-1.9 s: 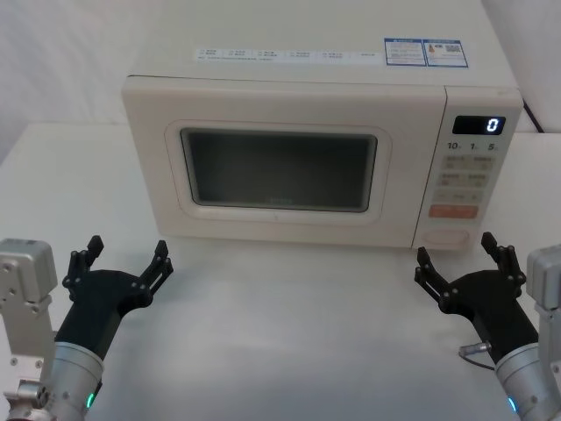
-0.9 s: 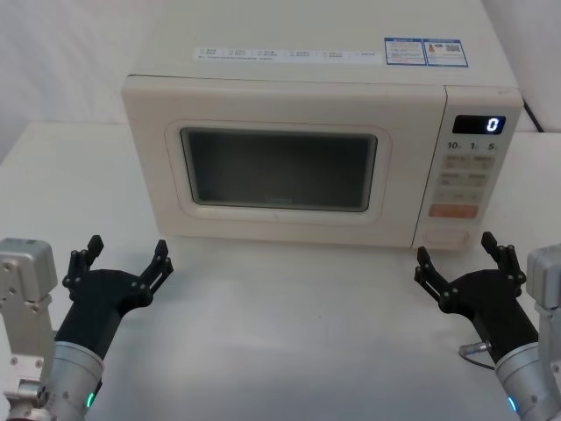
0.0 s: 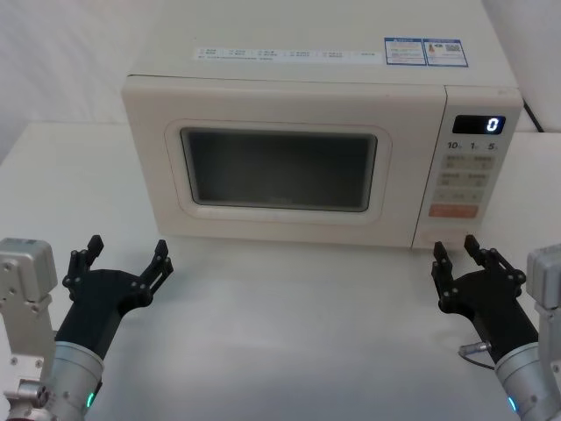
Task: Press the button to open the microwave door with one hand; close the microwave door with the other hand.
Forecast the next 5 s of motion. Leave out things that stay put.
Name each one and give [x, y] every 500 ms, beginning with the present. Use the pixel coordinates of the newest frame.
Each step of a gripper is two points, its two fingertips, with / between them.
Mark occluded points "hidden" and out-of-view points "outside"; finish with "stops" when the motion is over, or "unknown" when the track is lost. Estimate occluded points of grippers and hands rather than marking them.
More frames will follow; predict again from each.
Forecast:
right gripper: [439, 245]/[469, 237] [445, 245]/[466, 239] [450, 245]/[463, 242] [453, 245]/[461, 243] [456, 246]/[464, 244] [458, 249]/[466, 247] [447, 248]/[455, 247] [445, 242]/[452, 241] [442, 235]/[449, 235] [441, 232]/[449, 232] [440, 230]/[447, 230]

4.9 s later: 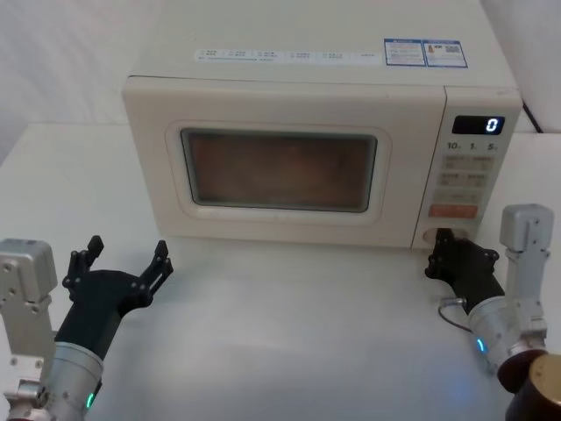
cream microwave door: [284, 161] [261, 209] [202, 248] [174, 255] stops
right gripper: [440, 230]/[448, 230] [439, 229]/[447, 229] [444, 230]/[452, 229] [454, 237]/[462, 236] [465, 246]/[472, 244] [460, 255]/[492, 247] [456, 263]/[506, 249] stops

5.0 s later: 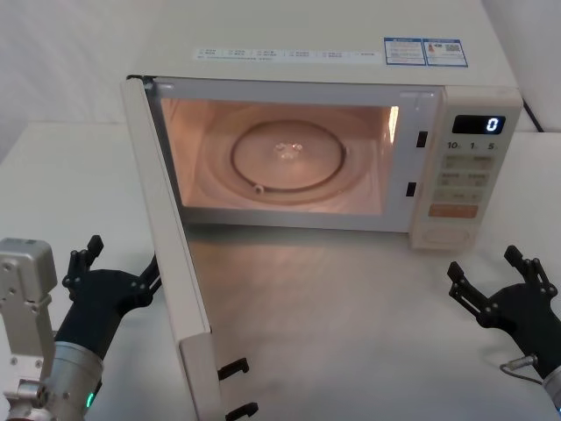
cream microwave door: [175, 255] [175, 255] [175, 255] [175, 255] [175, 255] [175, 255] [175, 255] [175, 255] [175, 255] [175, 255] [199, 249]
left gripper: [97, 238]/[161, 242] [97, 238]/[161, 242] [97, 238]/[161, 242] [98, 238]/[161, 242] [100, 238]/[159, 242] [108, 239]/[150, 242] [118, 241]/[138, 243] [121, 240]/[129, 241] [113, 233]/[122, 234] [106, 227]/[115, 228] [126, 217]/[134, 220]

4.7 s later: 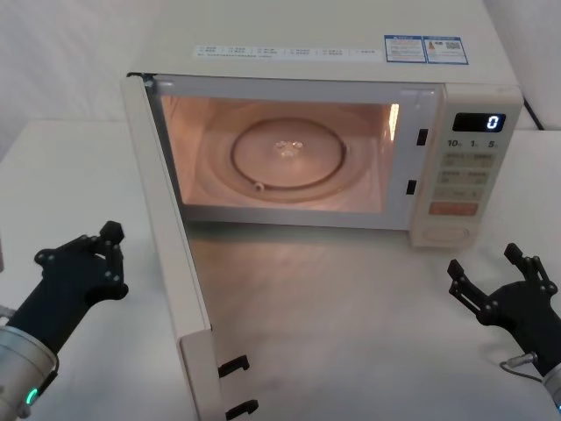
cream microwave door: [175, 255] [215, 245] [250, 235] [261, 225] [264, 222] [275, 202] [282, 186] [284, 174] [284, 167] stops
left gripper: [110, 224]/[119, 226] [136, 212]/[144, 216] [165, 201]/[173, 206] [208, 190]/[216, 196] [230, 176]/[238, 182] [242, 155]/[250, 160] [258, 140]/[266, 144] [266, 127]/[274, 131] [265, 120]/[273, 124] [267, 118]/[275, 121] [269, 118]/[277, 121]

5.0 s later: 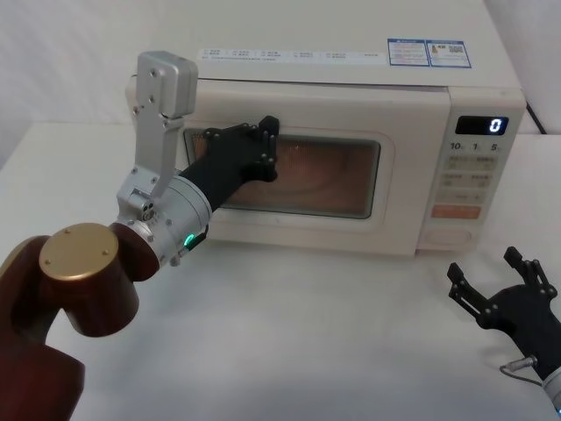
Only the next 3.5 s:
left gripper: [269, 118]/[277, 121] [267, 114]/[275, 117] [264, 118]/[272, 121] [233, 152]/[241, 155] [186, 183]/[220, 189] [156, 207]/[207, 215] [152, 221]/[207, 228] [148, 232]/[207, 239]

